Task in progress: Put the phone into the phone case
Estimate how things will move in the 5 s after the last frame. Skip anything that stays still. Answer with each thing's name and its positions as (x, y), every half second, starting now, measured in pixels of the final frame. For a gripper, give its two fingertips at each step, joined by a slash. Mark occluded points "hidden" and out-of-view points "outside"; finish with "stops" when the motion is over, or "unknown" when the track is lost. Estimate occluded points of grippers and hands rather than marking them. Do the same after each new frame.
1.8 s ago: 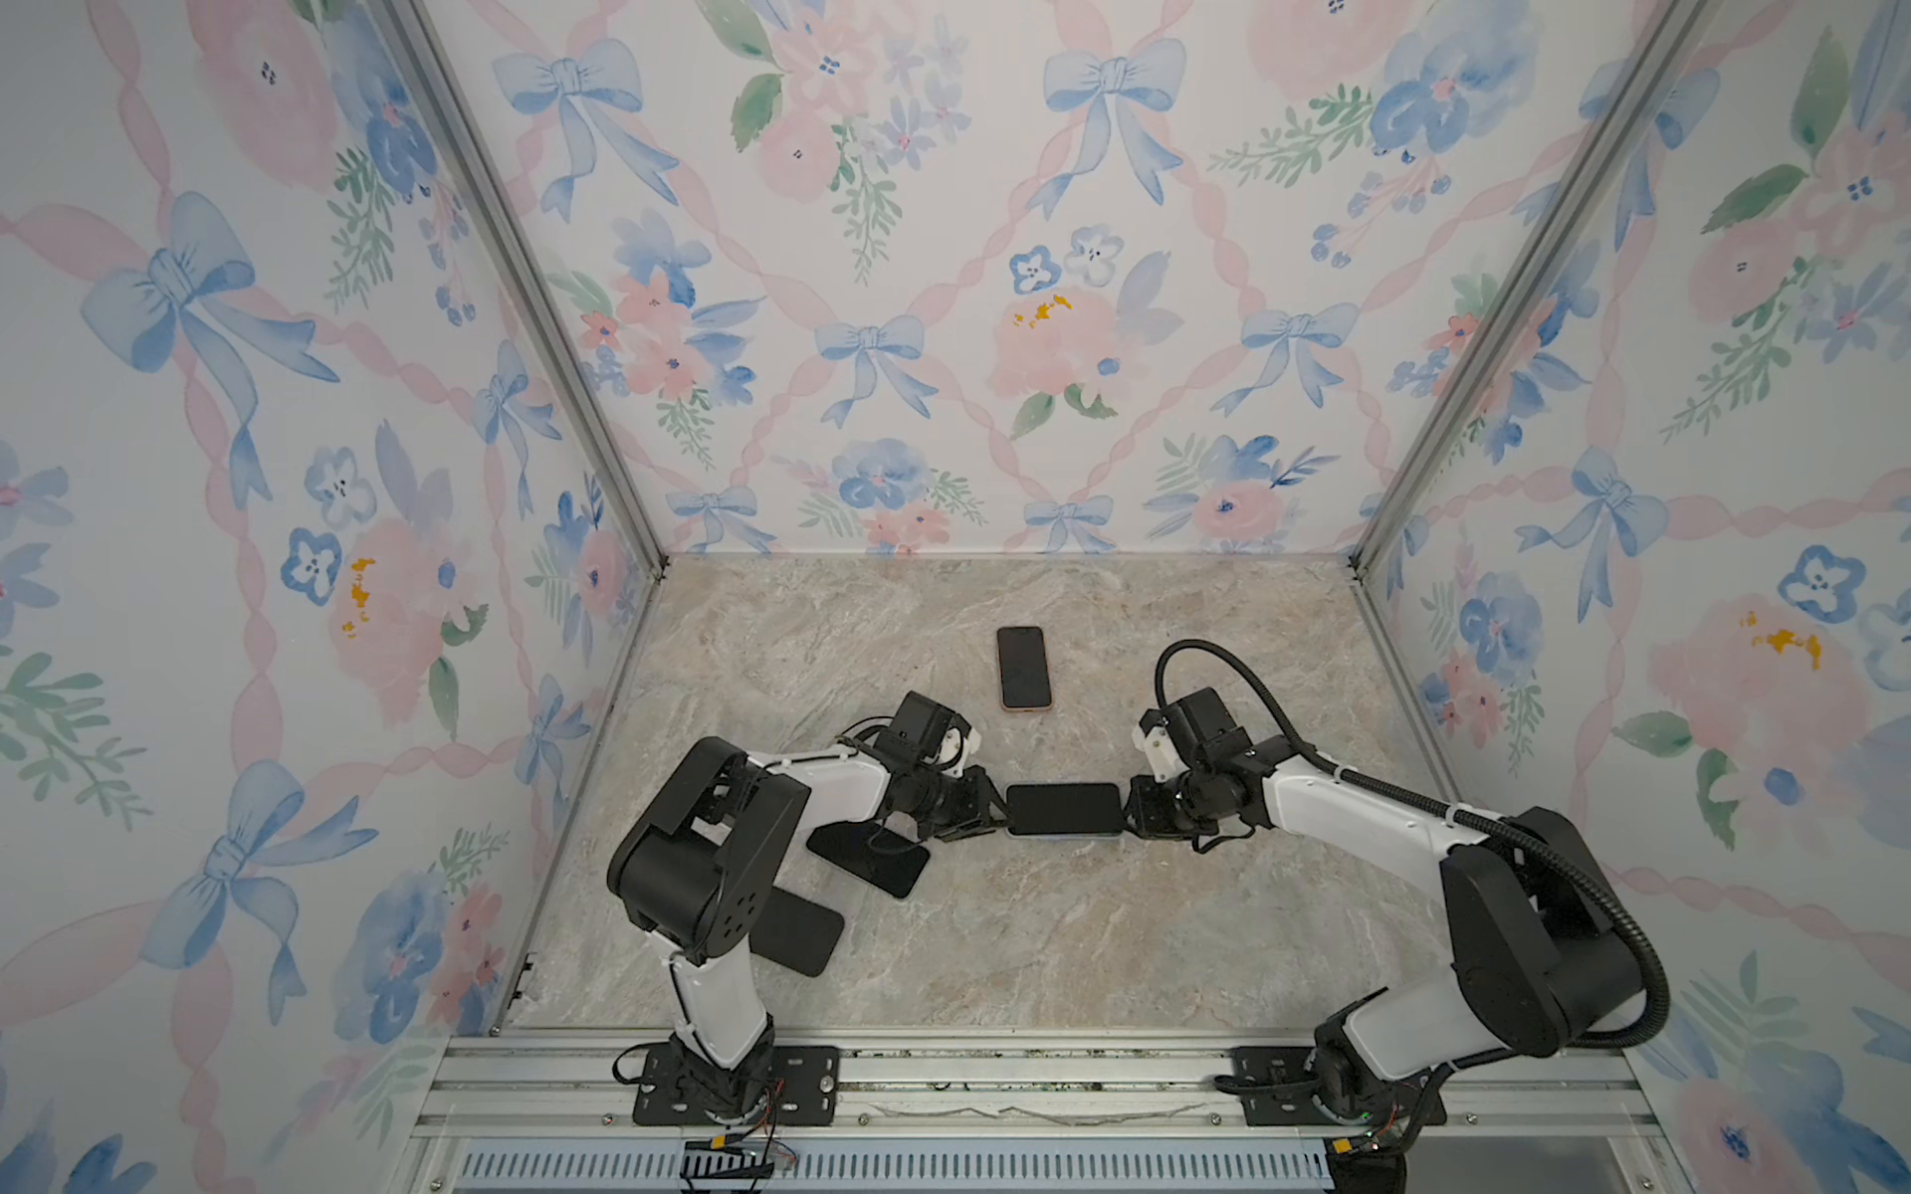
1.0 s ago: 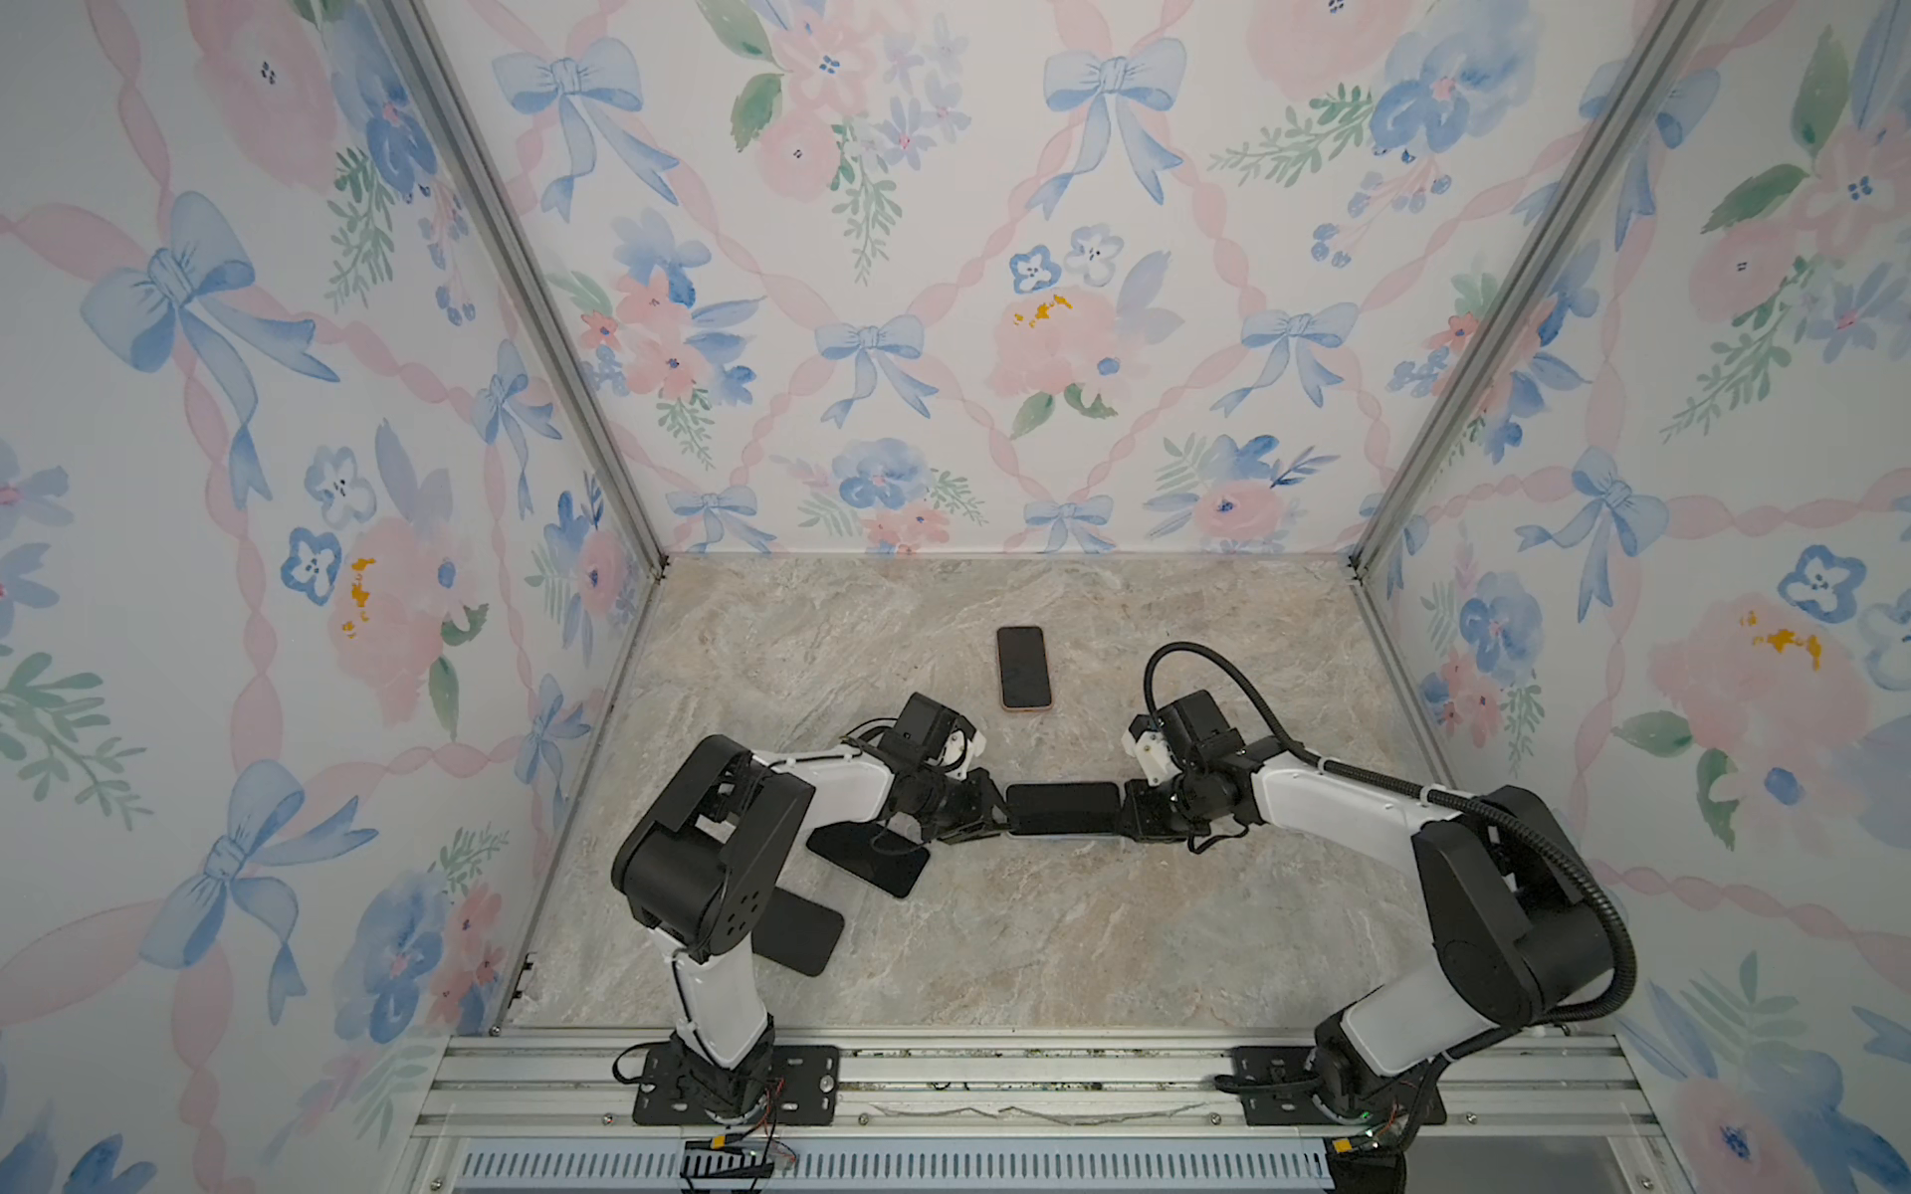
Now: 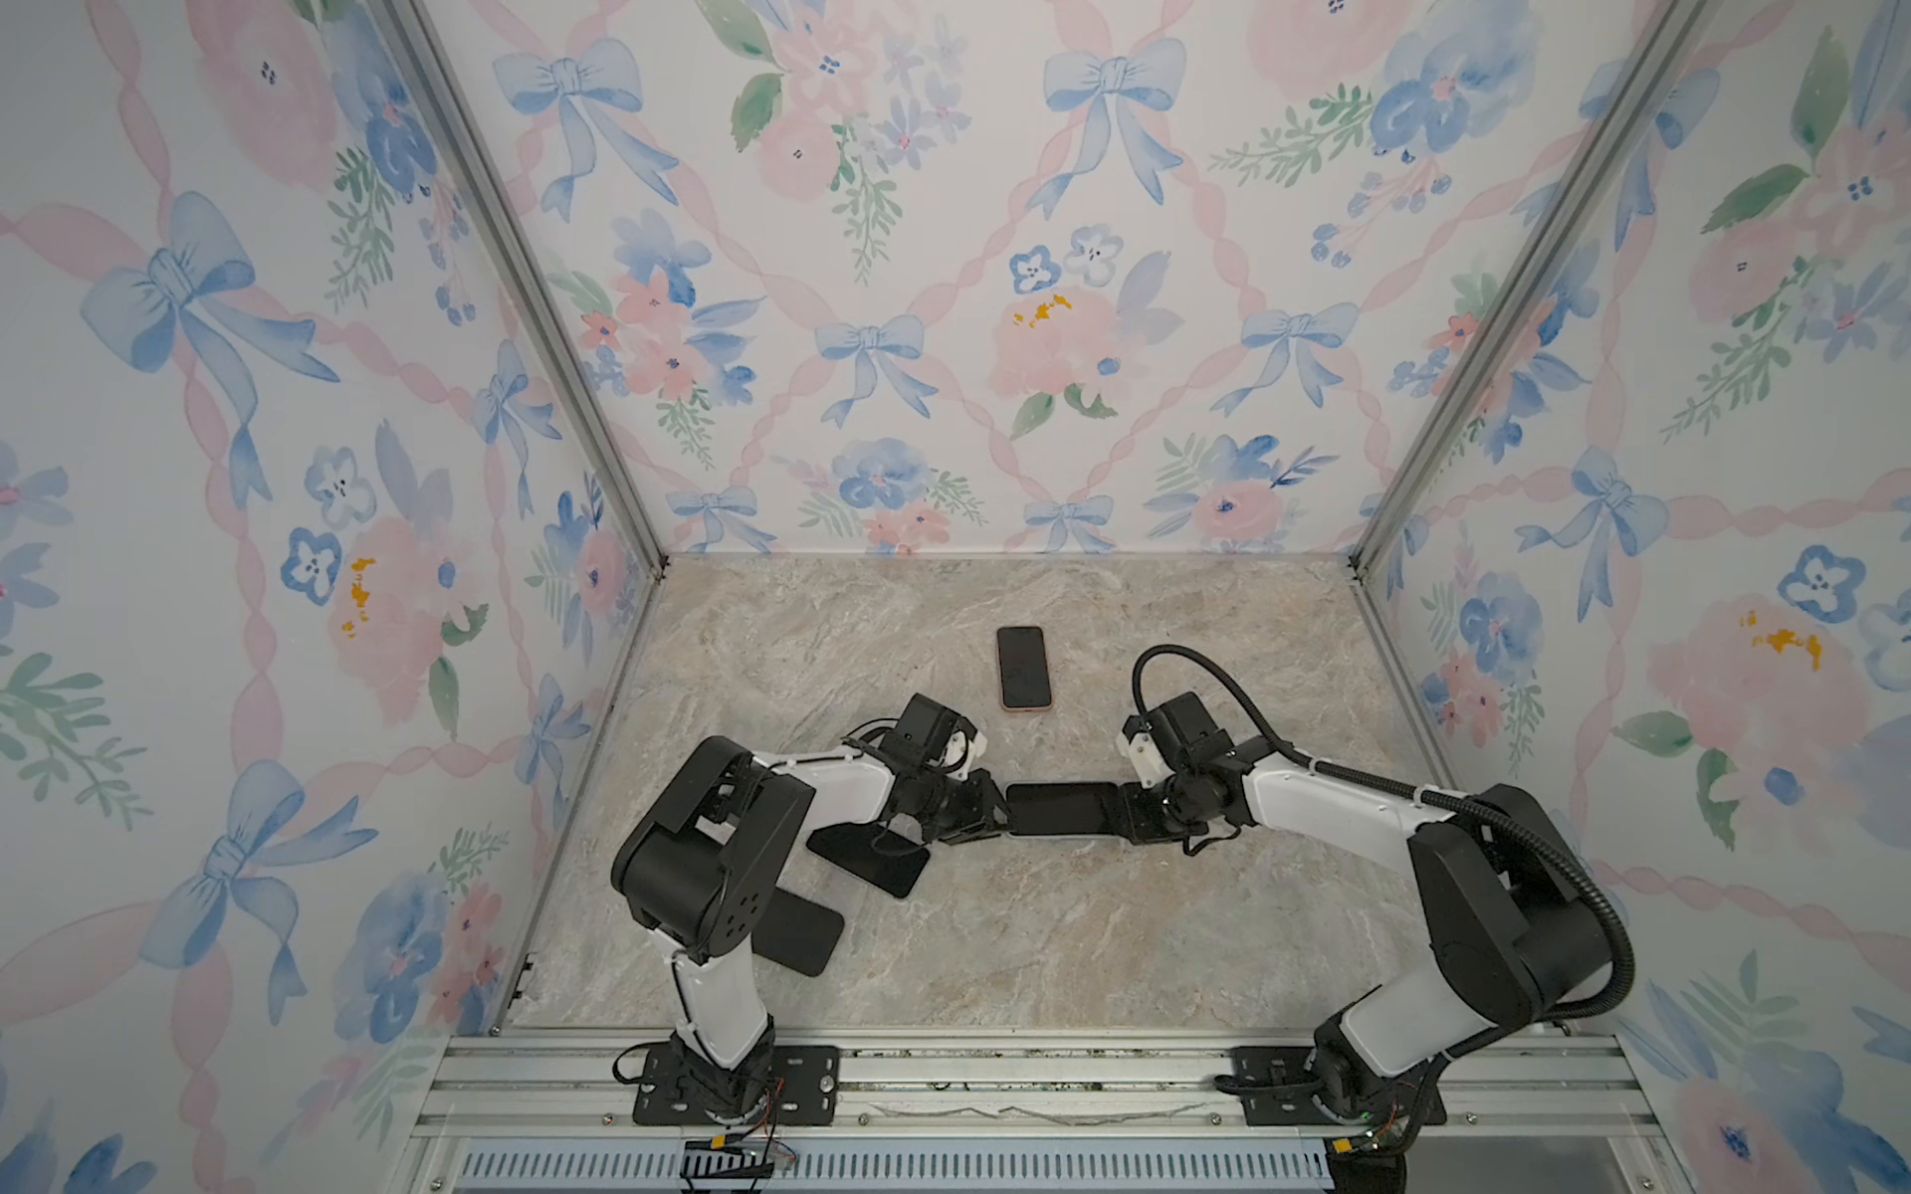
robot's left gripper: (1002, 832)/(1018, 826) (1015, 855)/(1035, 850) (1024, 847)/(1046, 841) (1031, 842)/(1052, 836) (1025, 836)/(1046, 830) (1024, 836)/(1045, 829) (1033, 829)/(1053, 822) (1048, 813)/(1067, 806) (1045, 817)/(1065, 811) (1049, 869)/(1072, 863) (1052, 871)/(1074, 864)
robot's right gripper: (1114, 829)/(1126, 828) (1092, 785)/(1117, 781) (1072, 763)/(1099, 757) (1069, 776)/(1100, 770) (1072, 783)/(1101, 778) (1073, 801)/(1099, 796) (1078, 831)/(1102, 825) (1088, 841)/(1111, 838) (1098, 832)/(1128, 831) (1115, 860)/(1138, 862) (1119, 863)/(1133, 865)

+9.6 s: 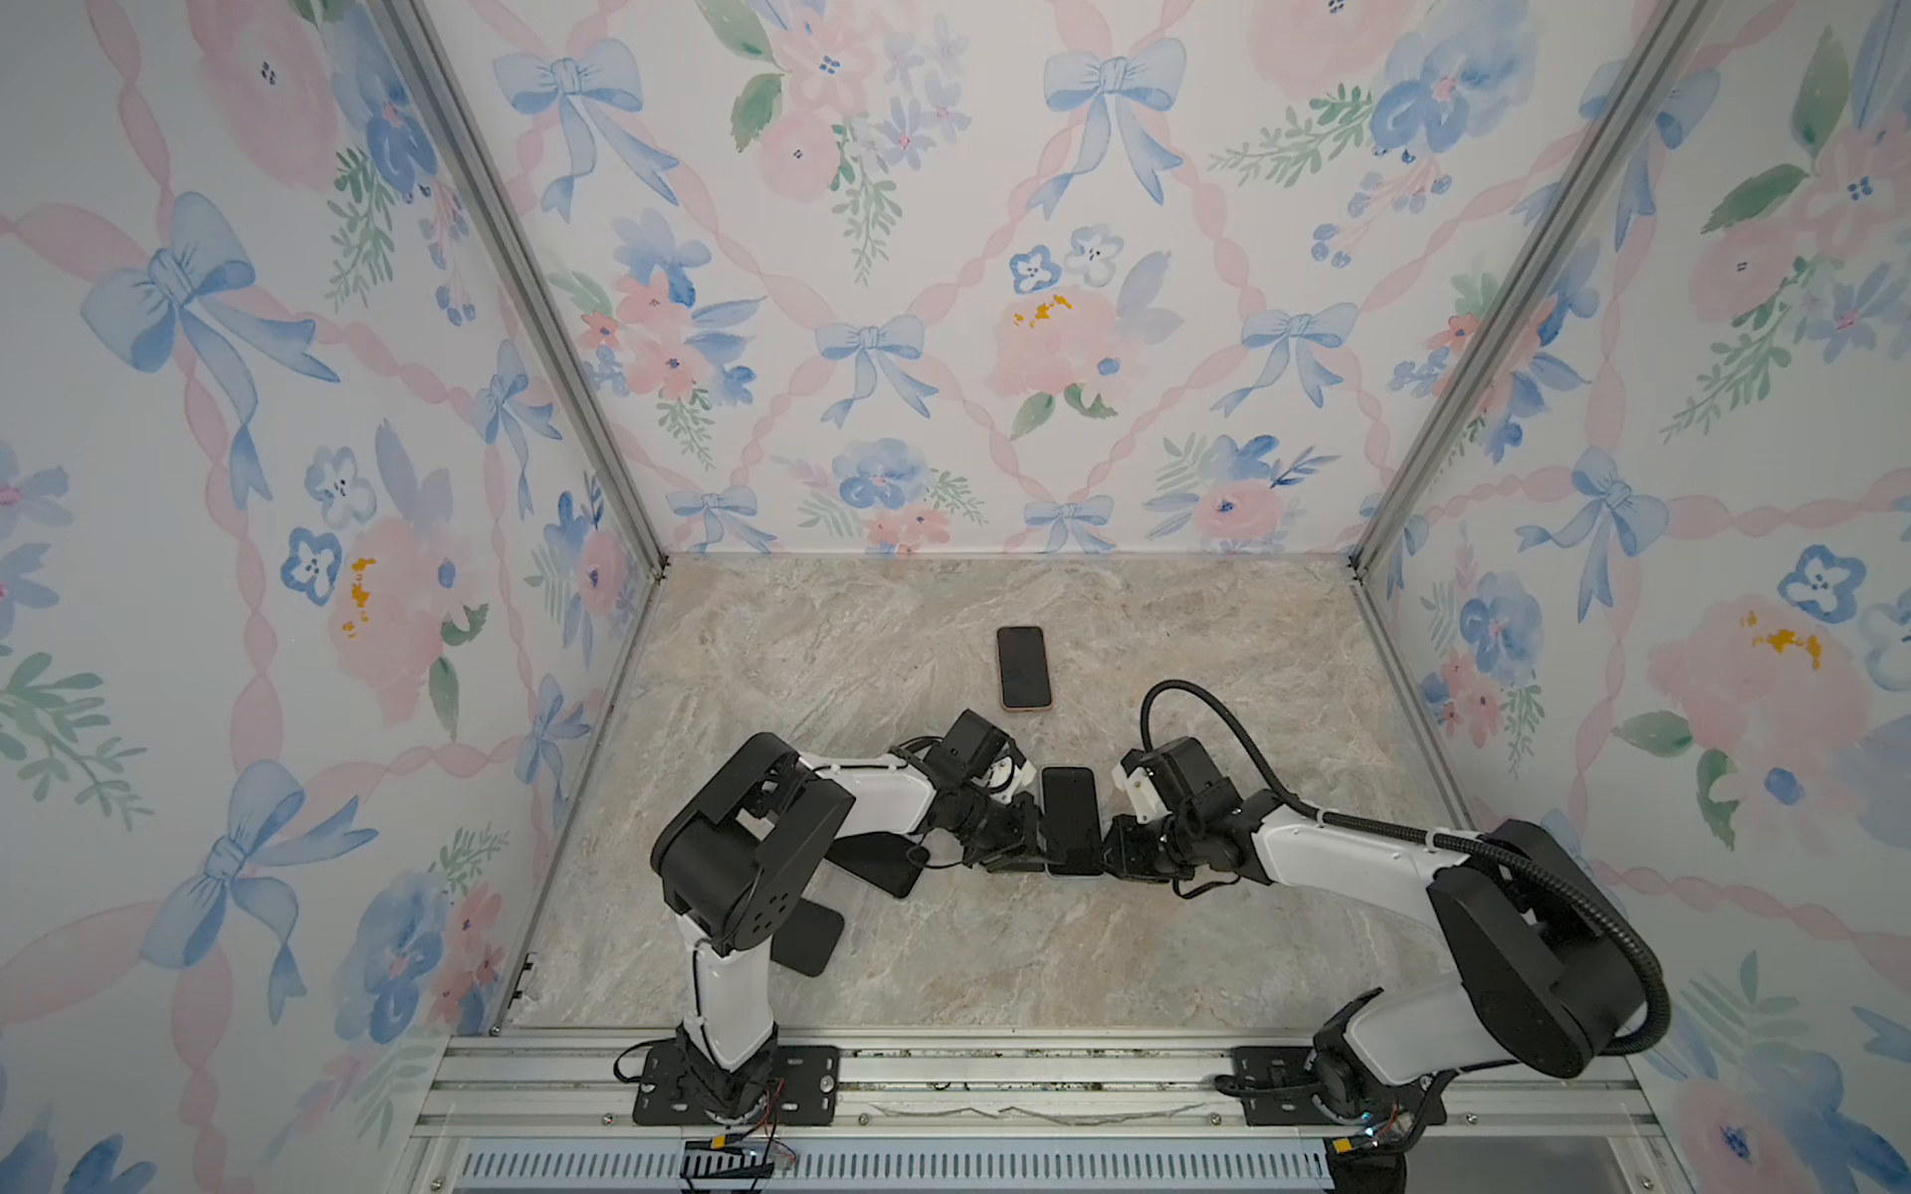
black phone in case: (1072, 821) (1072, 821) (1072, 821) (1072, 821) (1072, 821) (1072, 821) (1072, 821) (1072, 821) (1075, 821) (1111, 776) (1114, 701)
robot's left gripper: (1046, 867)/(1064, 860) (1046, 867)/(1057, 863) (1047, 867)/(1049, 866) (1031, 858)/(1046, 855) (968, 829)/(1011, 821) (940, 817)/(1001, 807) (937, 822)/(998, 811) (934, 825)/(995, 814) (933, 825)/(993, 813) (937, 809)/(998, 798) (943, 774)/(1001, 759)
robot's right gripper: (1092, 863)/(1104, 864) (1093, 862)/(1103, 863) (1091, 862)/(1102, 863) (1082, 857)/(1119, 856) (1053, 831)/(1116, 826) (1042, 824)/(1111, 818) (1041, 826)/(1105, 821) (1042, 829)/(1097, 825) (1045, 829)/(1099, 823) (1082, 776)/(1136, 773) (1090, 700)/(1141, 699)

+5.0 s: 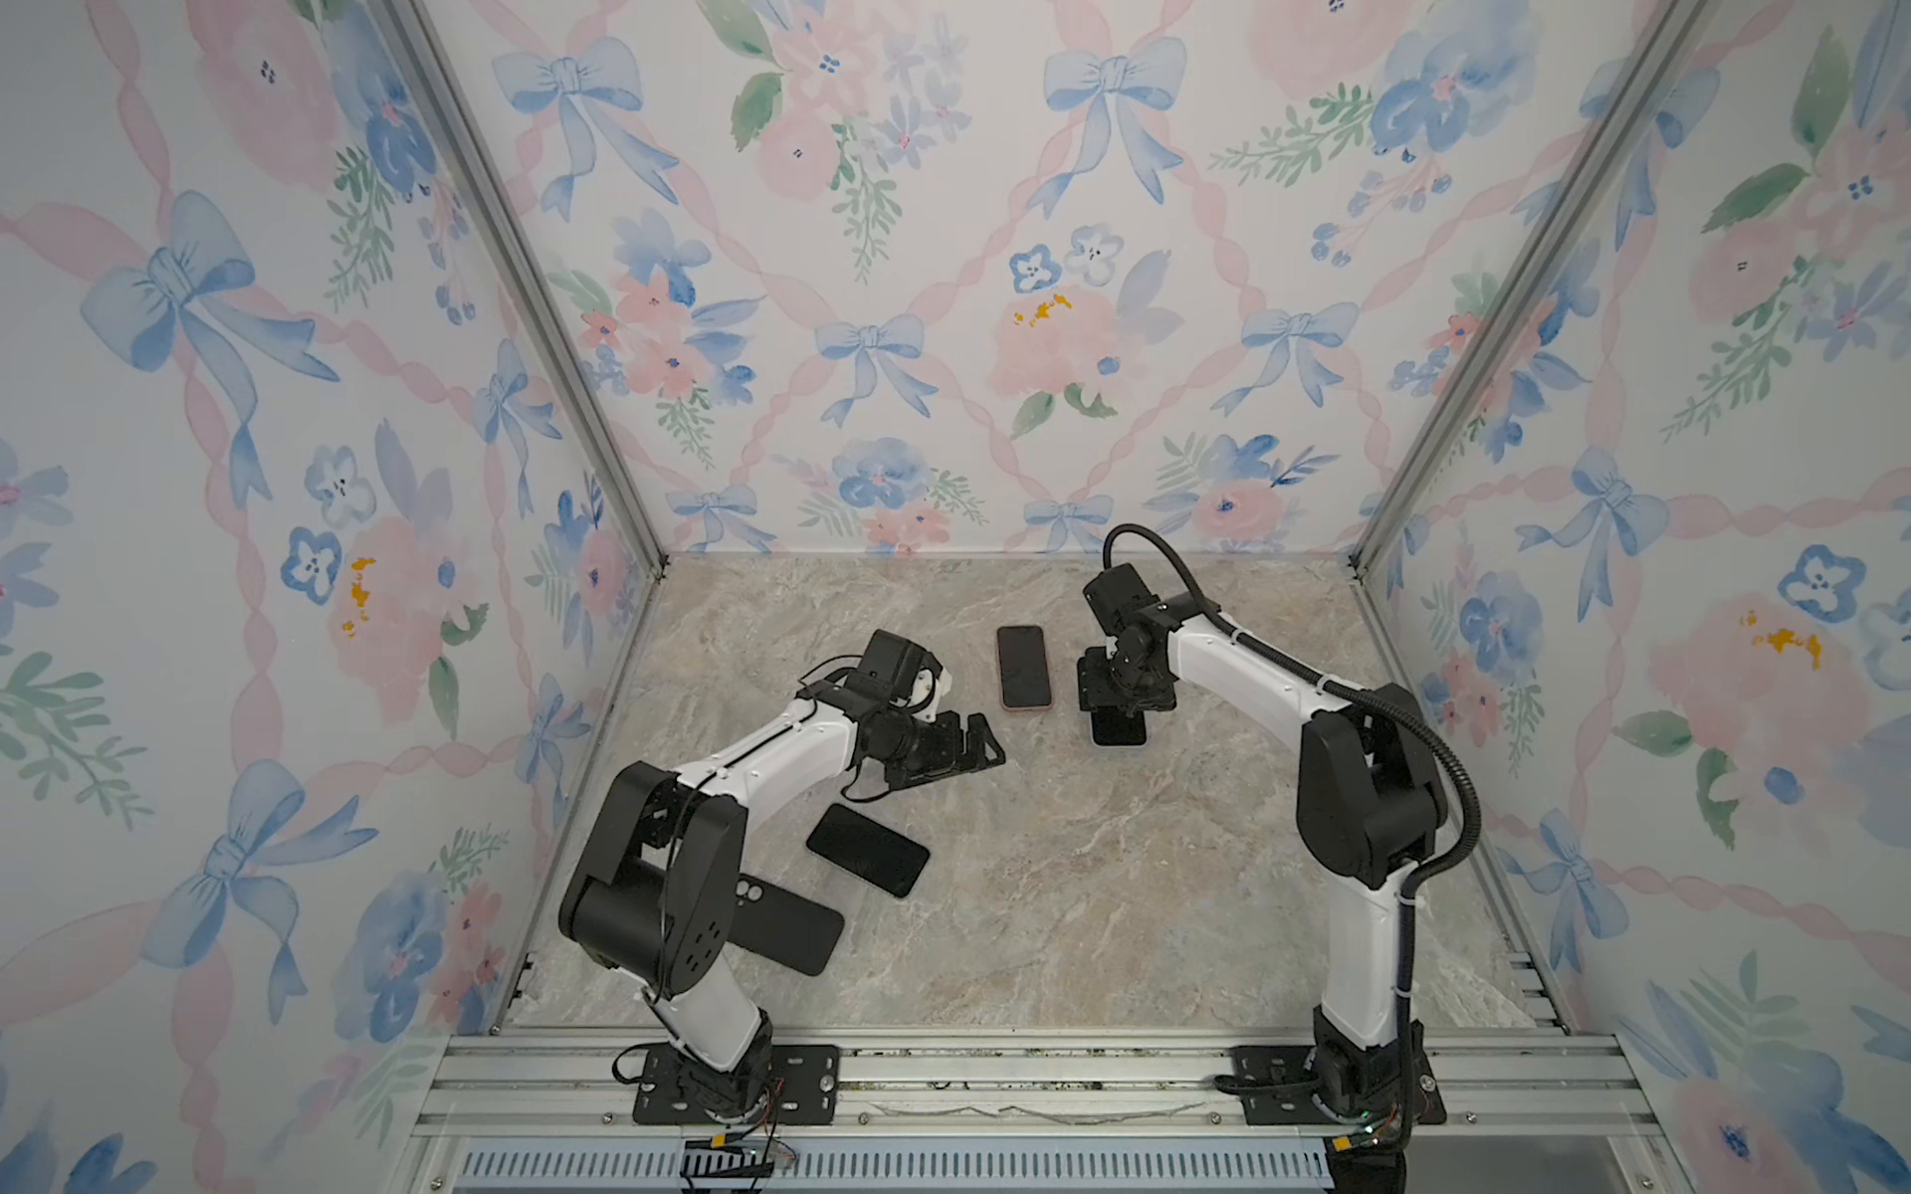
black phone in case: (1114, 701) (1110, 674) (1099, 660) stops
robot's left gripper: (943, 774)/(1001, 759) (947, 764)/(1003, 746) (944, 754)/(999, 735) (943, 754)/(998, 735) (942, 754)/(998, 735) (936, 760)/(991, 741) (898, 790)/(954, 768) (829, 823)/(881, 787) (780, 831)/(827, 783) stops
robot's right gripper: (1090, 700)/(1141, 699) (1088, 676)/(1136, 676) (1075, 660)/(1122, 660) (1077, 664)/(1123, 664) (1077, 661)/(1122, 663) (1072, 661)/(1126, 661) (1056, 694)/(1110, 680) (935, 830)/(976, 787) (878, 882)/(917, 827) stops

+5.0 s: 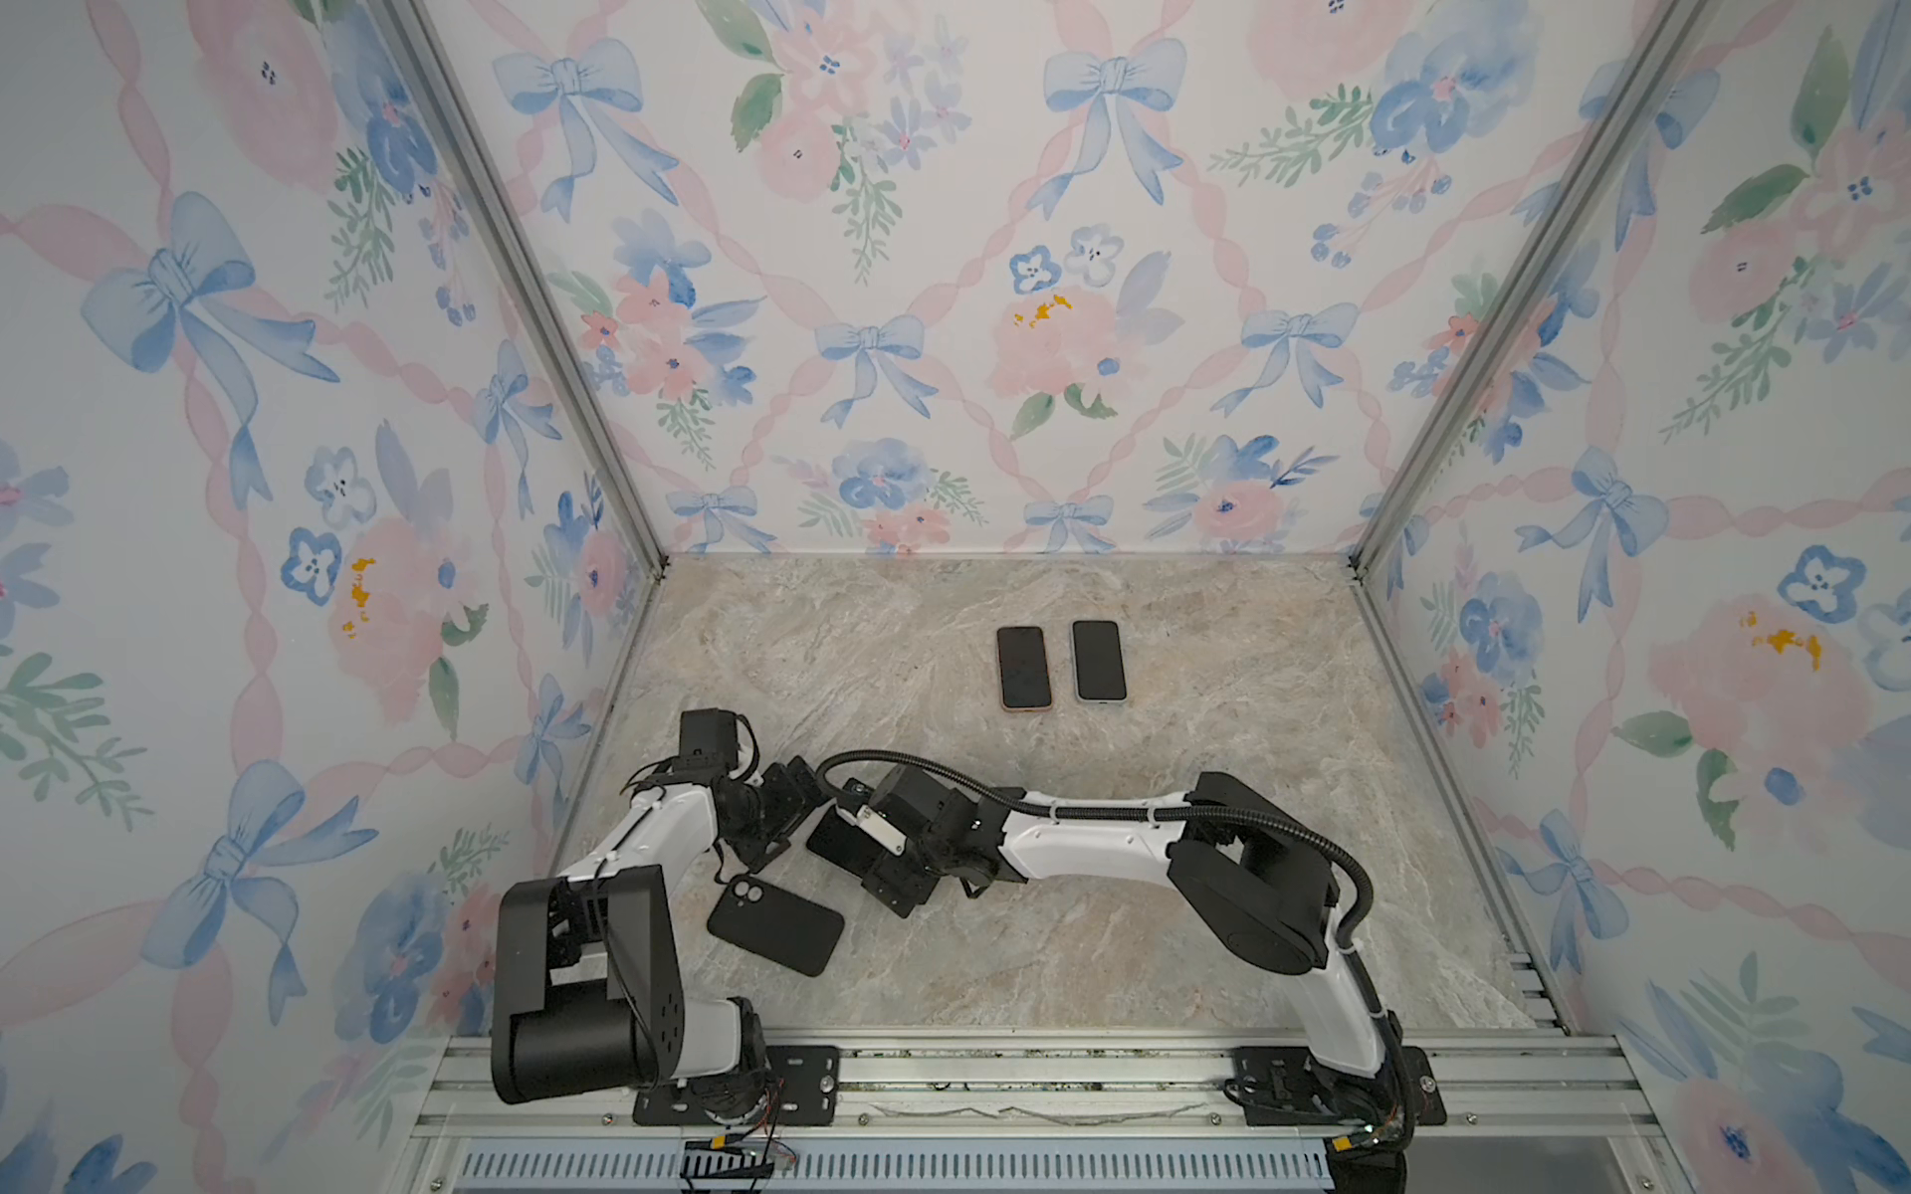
bare black phone: (869, 851) (881, 854) (944, 875) (955, 884) (955, 881) (961, 875) (964, 869) (964, 866) (967, 859) stops
robot's left gripper: (791, 840)/(833, 793) (800, 836)/(840, 791) (832, 836)/(871, 796) (842, 834)/(880, 795) (851, 832)/(889, 792) (866, 828)/(900, 792) (910, 846)/(927, 820) (923, 847)/(932, 831) (923, 837)/(928, 829) stops
robot's right gripper: (870, 889)/(906, 831) (888, 883)/(921, 839) (949, 904)/(985, 863) (959, 914)/(1001, 871) (969, 921)/(1013, 874) (973, 913)/(1012, 875) (970, 906)/(1011, 875) (967, 902)/(1009, 872) (965, 899)/(1007, 870) (958, 900)/(1009, 864) (974, 842)/(1037, 828)

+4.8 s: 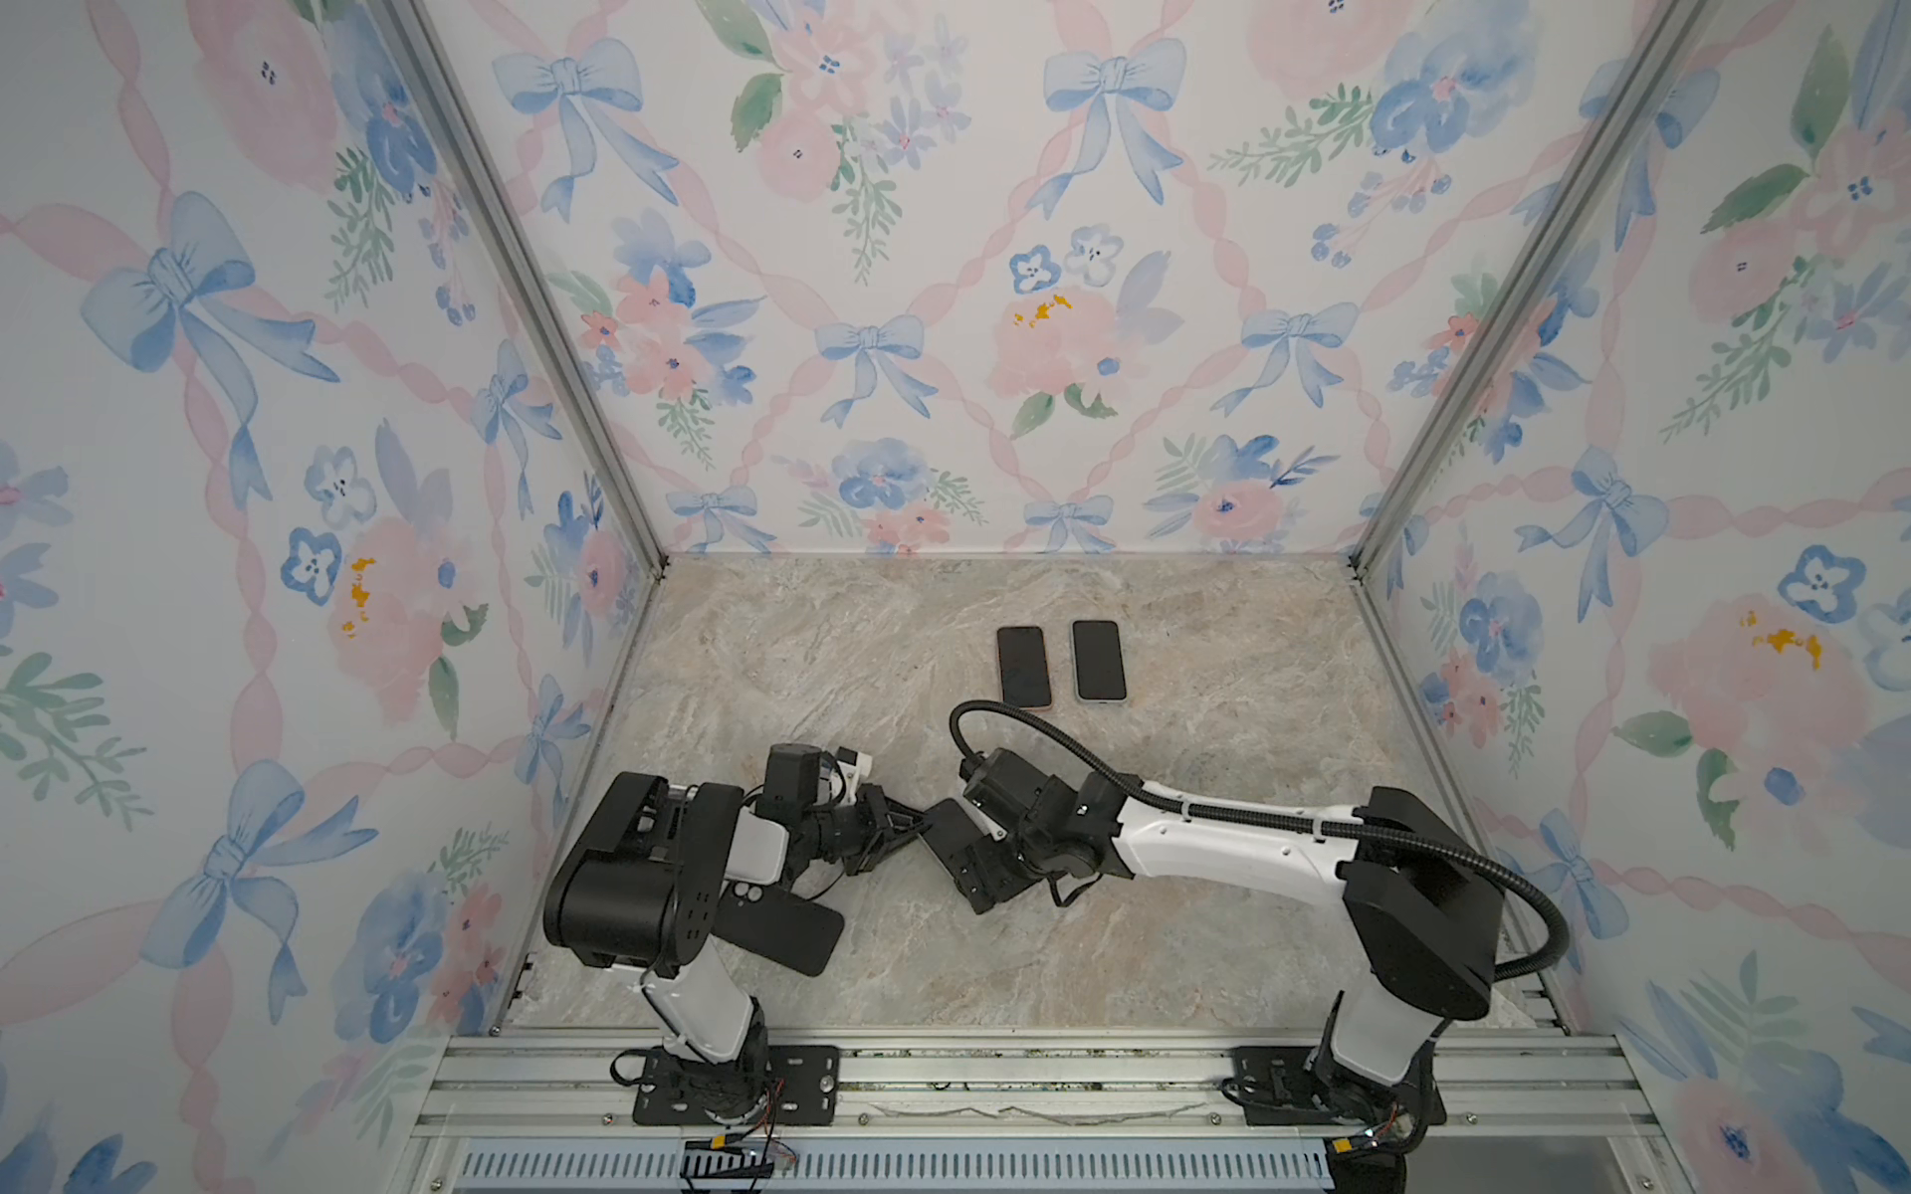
bare black phone: (970, 851) (974, 849) (975, 839) (970, 800) (974, 791) (976, 791) (976, 788) (982, 788) (987, 786) (972, 787) (967, 788)
robot's left gripper: (926, 830)/(928, 826) (934, 822)/(936, 820) (927, 817)/(928, 815) (923, 785)/(924, 784) (926, 777)/(926, 775) (930, 776)/(930, 774) (931, 774)/(931, 773) (932, 781)/(935, 770) (919, 792)/(930, 768) (846, 806)/(872, 776) (778, 867)/(818, 829)
robot's right gripper: (960, 882)/(1020, 848) (992, 826)/(1053, 831) (1005, 811)/(1053, 834) (1039, 786)/(1051, 820) (1038, 809)/(1041, 847) (1027, 788)/(1025, 820) (1026, 797)/(1025, 812) (1029, 796)/(1028, 800) (1035, 795)/(1035, 798) (1022, 784)/(1022, 787) (1019, 788)/(1021, 791)

